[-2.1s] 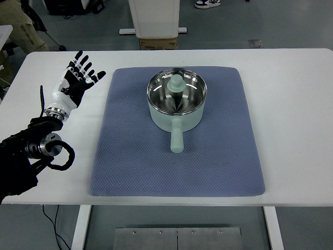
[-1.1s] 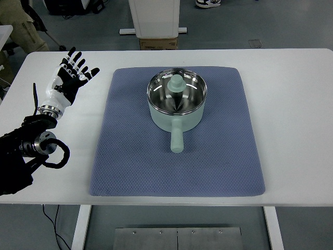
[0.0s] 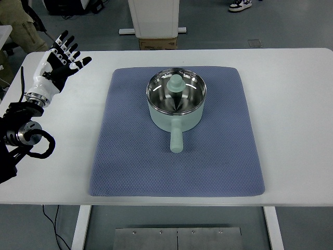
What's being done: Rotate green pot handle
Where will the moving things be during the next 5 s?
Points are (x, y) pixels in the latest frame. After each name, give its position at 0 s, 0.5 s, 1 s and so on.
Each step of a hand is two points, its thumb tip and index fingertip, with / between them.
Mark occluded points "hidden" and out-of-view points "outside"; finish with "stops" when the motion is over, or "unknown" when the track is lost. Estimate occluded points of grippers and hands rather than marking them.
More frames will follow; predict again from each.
black and white robot hand: (91, 59)/(67, 31) (96, 51)/(75, 13) (112, 53)/(98, 3) (121, 60)/(113, 3) (127, 72)/(128, 9) (134, 84)/(143, 20) (144, 104)/(163, 40) (147, 125)/(177, 68) (147, 141)/(185, 90) (146, 154)/(189, 109) (144, 163)/(191, 127)

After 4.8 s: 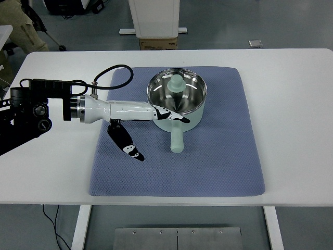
green pot with lid and handle: (177, 104) (177, 104) (177, 104) (177, 104) (177, 104) (176, 104) (175, 104) (174, 103) (173, 103) (171, 101) (170, 100)
black and white robot hand: (144, 160)/(189, 121) (144, 166)/(193, 134) (149, 168)/(199, 139) (154, 171)/(204, 146) (152, 177)/(203, 157) (145, 175)/(196, 160) (133, 170)/(184, 158) (120, 162)/(170, 153) (107, 158)/(157, 151) (99, 149)/(148, 143) (91, 144)/(139, 135)

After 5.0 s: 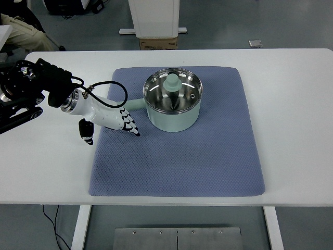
black and white robot hand: (91, 144)/(139, 135) (83, 135)/(130, 125) (87, 143)/(134, 133) (113, 161)/(162, 145) (136, 157)/(183, 126) (150, 137)/(188, 94) (147, 91)/(164, 37) (138, 56)/(136, 2) (122, 42)/(105, 0) (112, 43)/(91, 8) (111, 51)/(86, 24)

